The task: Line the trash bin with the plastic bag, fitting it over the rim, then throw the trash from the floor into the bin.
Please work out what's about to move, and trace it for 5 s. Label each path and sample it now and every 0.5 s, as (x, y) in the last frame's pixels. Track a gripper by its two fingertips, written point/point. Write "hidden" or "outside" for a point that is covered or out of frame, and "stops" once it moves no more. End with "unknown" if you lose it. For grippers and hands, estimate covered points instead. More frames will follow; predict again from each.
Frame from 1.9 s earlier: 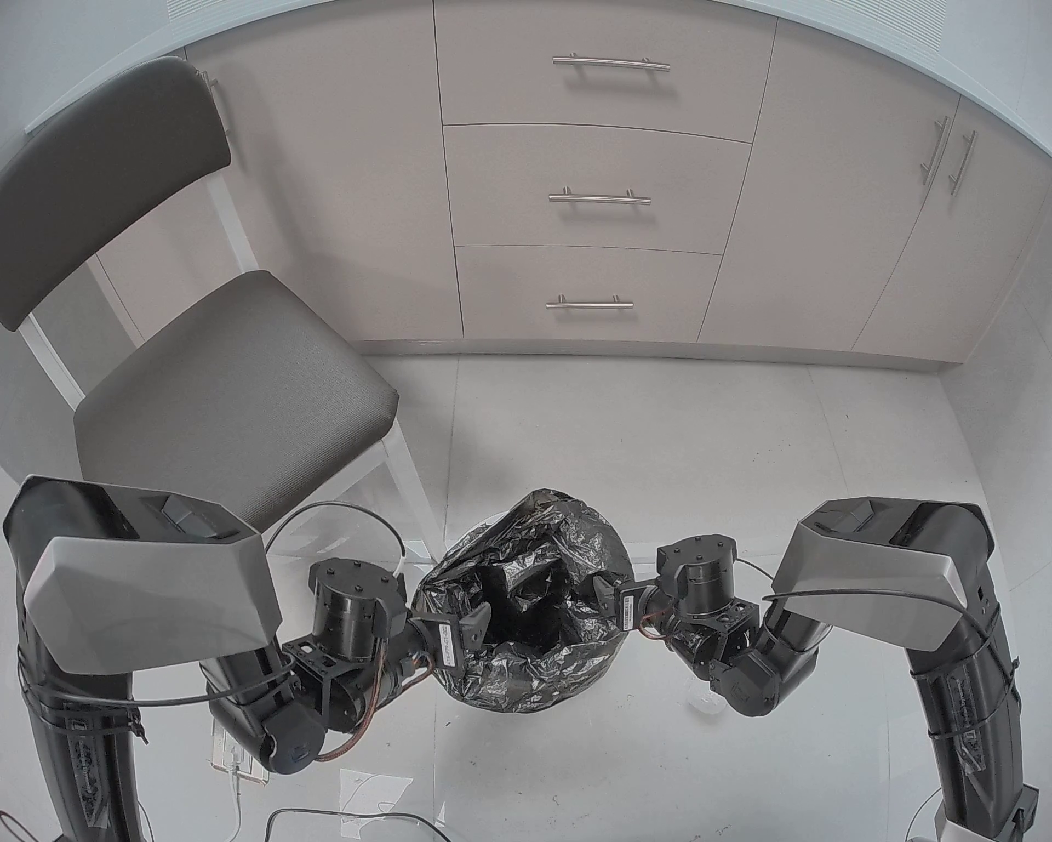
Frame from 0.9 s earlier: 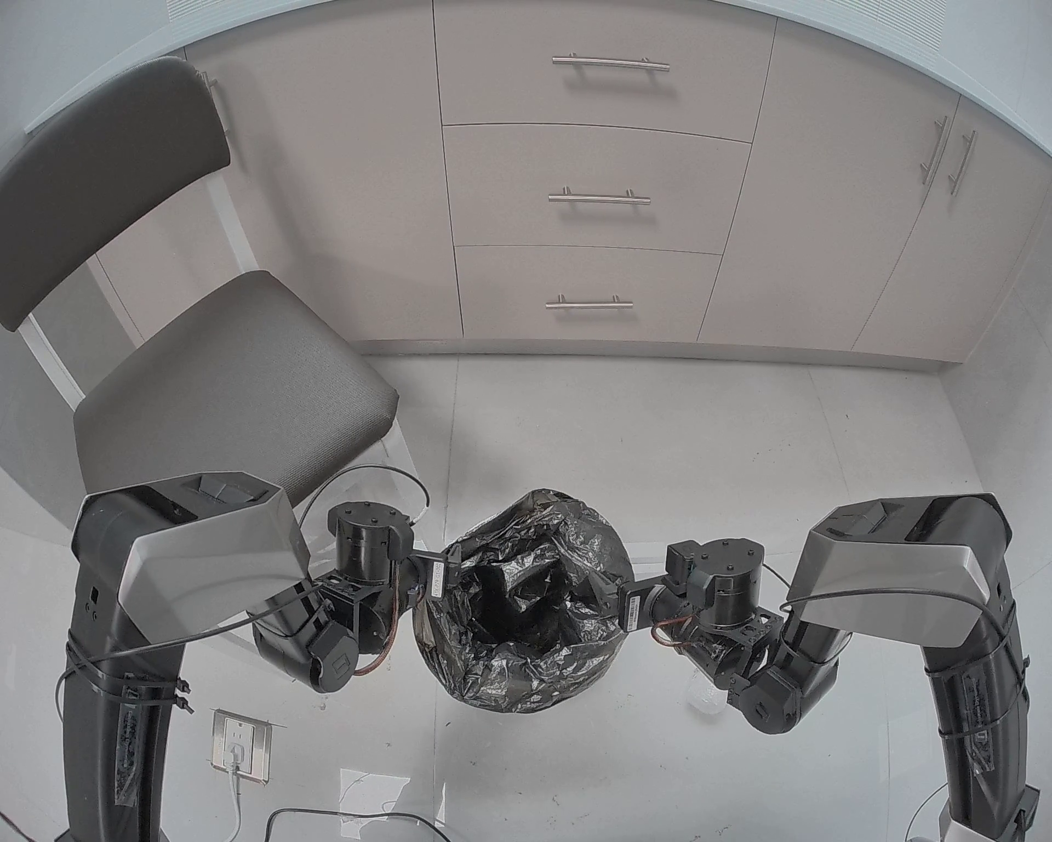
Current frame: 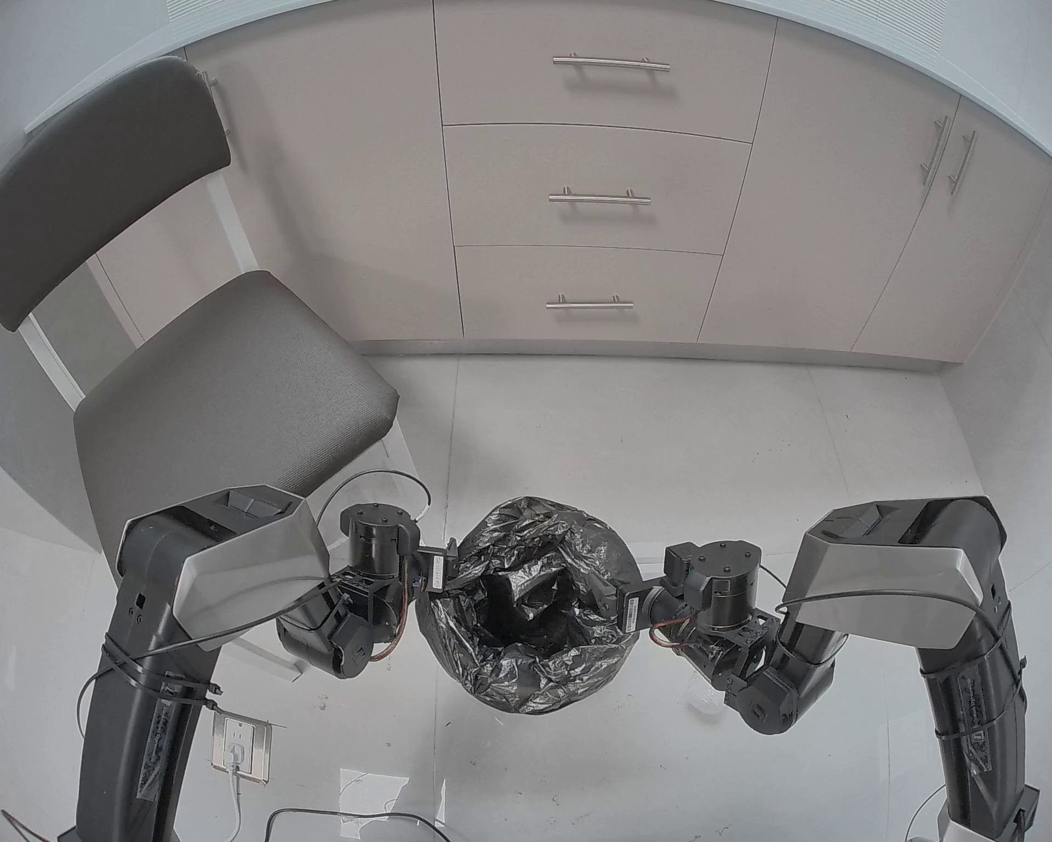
robot's left gripper: (380, 535)/(451, 544) (372, 547)/(440, 555) (381, 536)/(455, 536) (433, 526)/(514, 538) (432, 530)/(508, 547) (423, 514)/(497, 529) (410, 494)/(482, 505) (400, 496)/(470, 506) (394, 514)/(462, 525) (389, 532)/(456, 543) (369, 563)/(439, 566)
robot's right gripper: (596, 570)/(670, 554) (596, 571)/(670, 556) (593, 553)/(667, 536) (590, 537)/(664, 523) stops

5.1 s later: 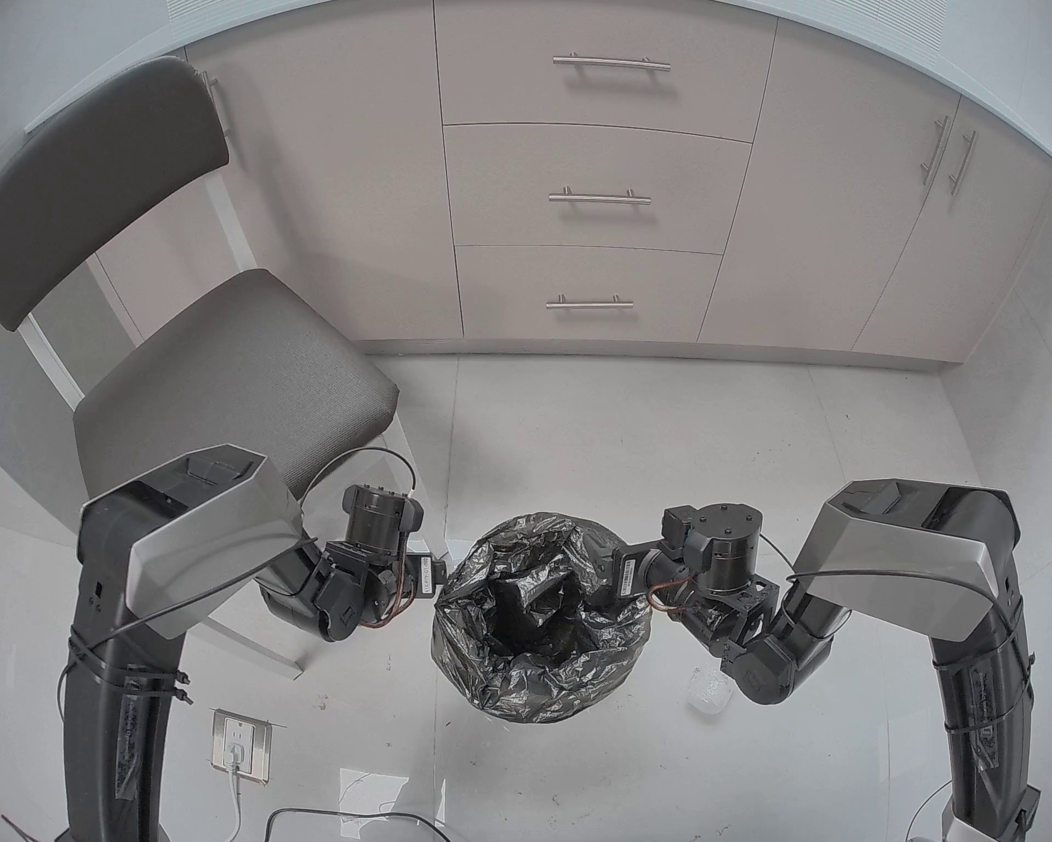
robot's left gripper: (366, 564)/(438, 565) (367, 582)/(455, 582) (361, 586)/(451, 587) (364, 593)/(454, 594) (344, 560)/(439, 557) (155, 494)/(249, 497) (7, 599)/(76, 612) outside/(61, 701) (22, 704)/(93, 727) stops
robot's right gripper: (591, 532)/(665, 520) (596, 540)/(668, 528) (596, 572)/(663, 559) (590, 575)/(655, 562) (601, 572)/(670, 557) (668, 523)/(737, 514) (716, 421)/(779, 425) (718, 420)/(775, 424) (708, 615)/(760, 605) (684, 646)/(737, 633) (687, 688)/(738, 666)

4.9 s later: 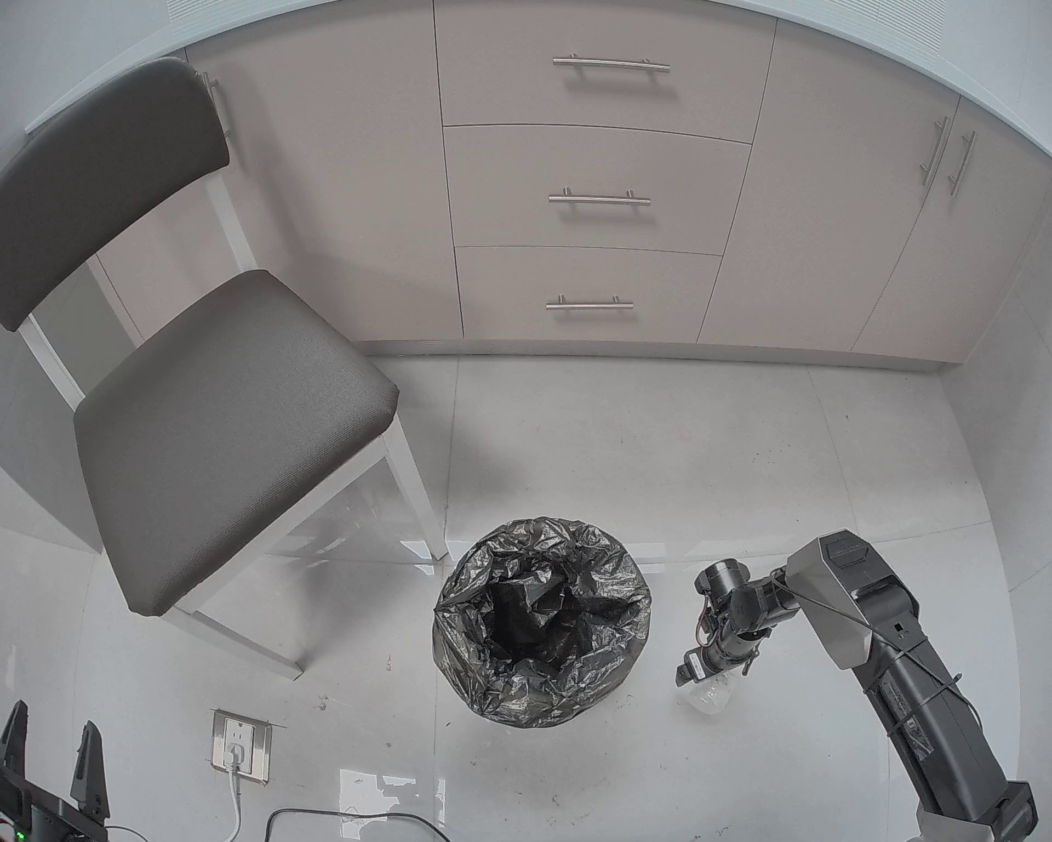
crumpled white paper ball: (708, 691) (708, 691) (710, 694) (726, 689) (742, 589) (690, 487) (611, 555) (533, 623) hidden hidden (529, 648)
robot's right gripper: (684, 681)/(735, 660) (691, 693)/(741, 668) (708, 683)/(716, 679) (728, 695)/(736, 692) (754, 571)/(763, 569) (684, 454)/(695, 451) (549, 537)/(561, 529) (511, 612)/(521, 603) (521, 609)/(531, 599) (524, 611)/(551, 584) (502, 623)/(565, 564)

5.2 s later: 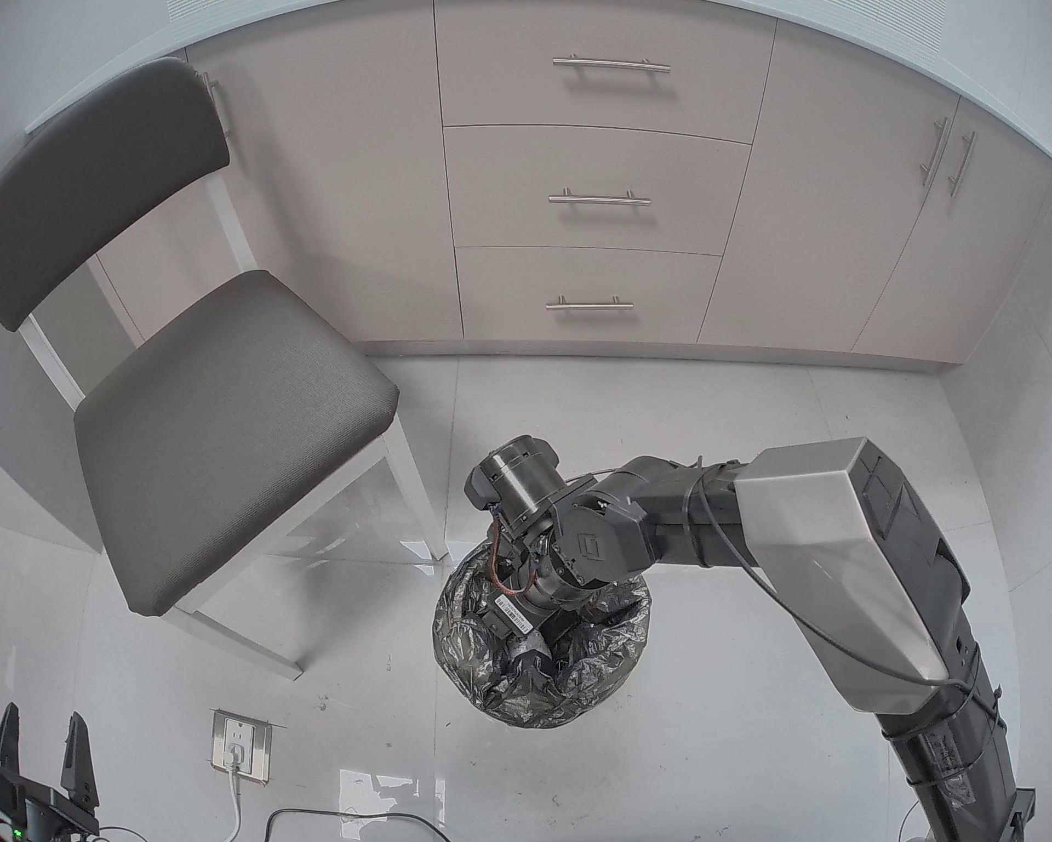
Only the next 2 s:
robot's left gripper: (15, 708)/(77, 717) (14, 708)/(76, 717) (33, 707)/(104, 734) (52, 711)/(128, 752) (50, 710)/(126, 750)
robot's right gripper: (497, 619)/(560, 561) (503, 613)/(566, 554) (511, 576)/(578, 517) (580, 516)/(651, 452) (811, 402)/(876, 344)

